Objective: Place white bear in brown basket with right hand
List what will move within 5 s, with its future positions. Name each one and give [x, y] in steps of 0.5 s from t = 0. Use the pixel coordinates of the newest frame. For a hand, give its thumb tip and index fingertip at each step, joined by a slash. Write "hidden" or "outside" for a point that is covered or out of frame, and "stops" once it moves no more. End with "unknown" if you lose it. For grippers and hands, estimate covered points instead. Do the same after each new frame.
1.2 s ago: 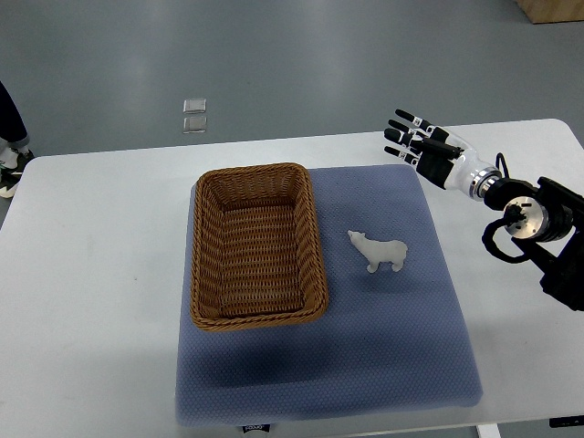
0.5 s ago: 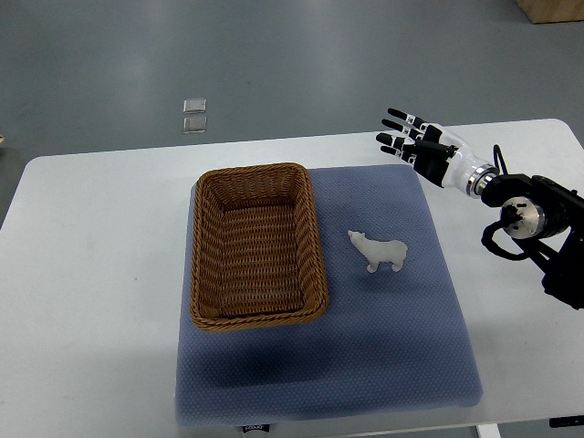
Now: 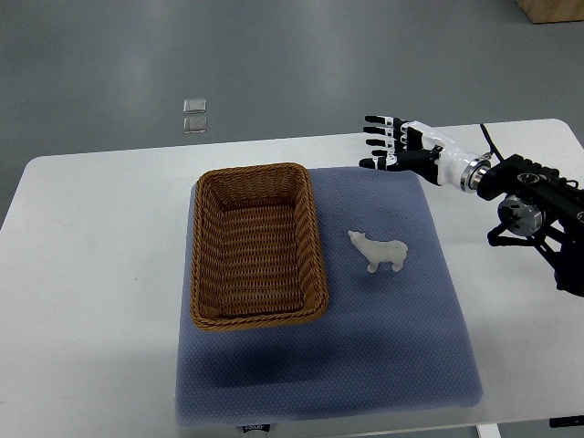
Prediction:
white toy bear: [380, 251] [380, 251] [380, 251] [379, 250] [377, 247] [376, 245] [358, 218] [299, 194] [242, 224] [225, 267] [223, 270]
white and black robot hand: [360, 163]/[366, 119] [379, 211]/[356, 153] [396, 254]/[359, 195] [391, 265]/[356, 212] [388, 261]/[359, 220] [385, 257]/[363, 228] [366, 230]/[347, 205] [309, 206]/[289, 180] [256, 226]/[227, 192] [252, 247]/[207, 193] [280, 209]/[254, 144]

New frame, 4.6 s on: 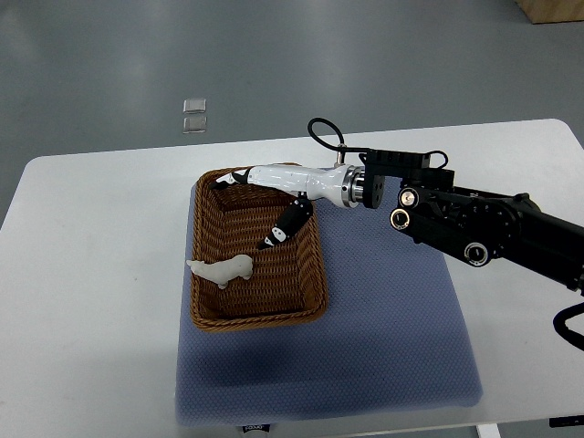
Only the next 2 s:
white and black robot hand: [258, 247]/[211, 187] [286, 199]/[265, 133] [315, 183]/[311, 139] [342, 164]/[349, 141] [356, 158]/[365, 135]

